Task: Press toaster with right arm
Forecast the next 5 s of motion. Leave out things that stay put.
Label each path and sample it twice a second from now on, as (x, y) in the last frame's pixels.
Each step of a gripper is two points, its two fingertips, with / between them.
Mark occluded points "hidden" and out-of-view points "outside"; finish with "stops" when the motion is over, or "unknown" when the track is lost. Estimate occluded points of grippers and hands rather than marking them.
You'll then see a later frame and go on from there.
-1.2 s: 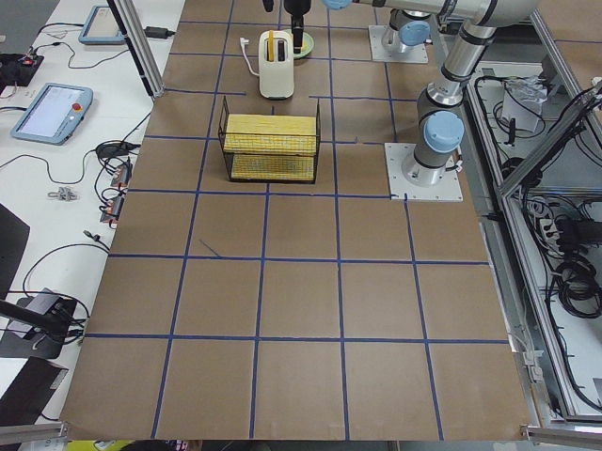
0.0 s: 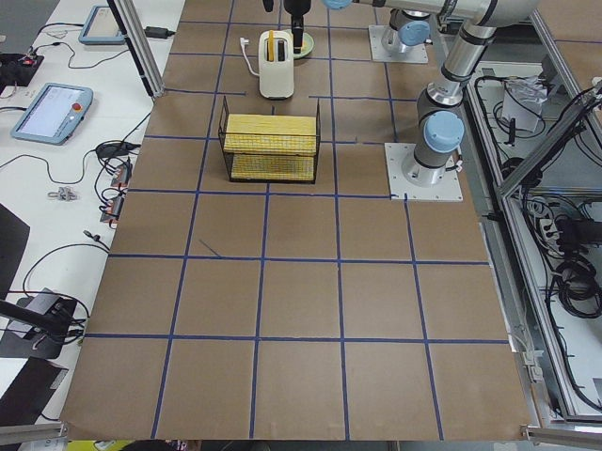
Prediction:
left gripper: outside outside (277, 7)/(279, 7) (276, 13)/(279, 13) (274, 26)/(277, 26) (274, 32)/(276, 32) (273, 36)/(276, 36) stops

